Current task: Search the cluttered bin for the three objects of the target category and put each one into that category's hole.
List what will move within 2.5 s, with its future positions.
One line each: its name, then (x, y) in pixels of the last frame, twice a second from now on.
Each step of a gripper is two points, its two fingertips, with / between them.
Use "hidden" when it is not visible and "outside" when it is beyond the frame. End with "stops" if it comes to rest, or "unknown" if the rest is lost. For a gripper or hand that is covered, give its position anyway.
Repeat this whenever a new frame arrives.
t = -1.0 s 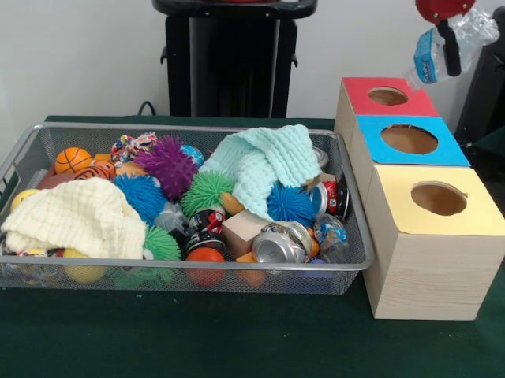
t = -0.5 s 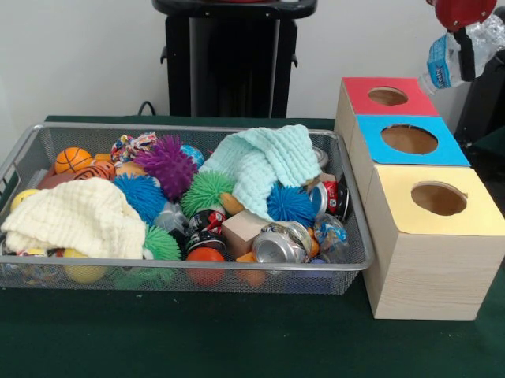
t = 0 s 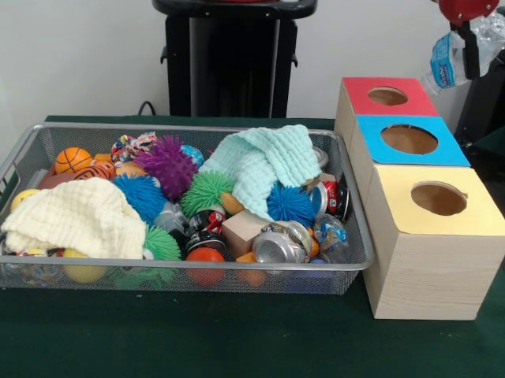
crushed clear plastic bottle with blue label: (468, 53) (469, 29) (482, 26) (496, 31) (497, 35) (497, 42)
gripper: (464, 68)/(455, 57) (466, 42)/(460, 34) (488, 26)/(484, 22) outside outside (503, 33)/outside

